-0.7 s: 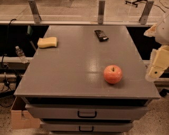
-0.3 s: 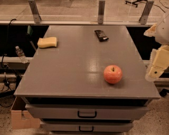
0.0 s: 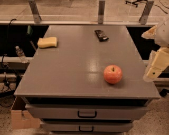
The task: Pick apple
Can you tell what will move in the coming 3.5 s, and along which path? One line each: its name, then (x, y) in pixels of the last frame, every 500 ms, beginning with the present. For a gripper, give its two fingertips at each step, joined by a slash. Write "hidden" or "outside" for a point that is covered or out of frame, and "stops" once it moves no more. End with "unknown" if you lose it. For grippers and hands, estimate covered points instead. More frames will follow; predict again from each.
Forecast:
red apple: (113, 75) (113, 75) (113, 75) (113, 75) (113, 75) (112, 73) (113, 65) (114, 58)
robot gripper: (142, 36)/(147, 80) (133, 45)/(137, 84) (123, 52)/(127, 88) (115, 58)/(117, 90) (111, 63)/(111, 90) (109, 66)/(109, 83) (110, 57)/(109, 73) (111, 50)/(110, 67)

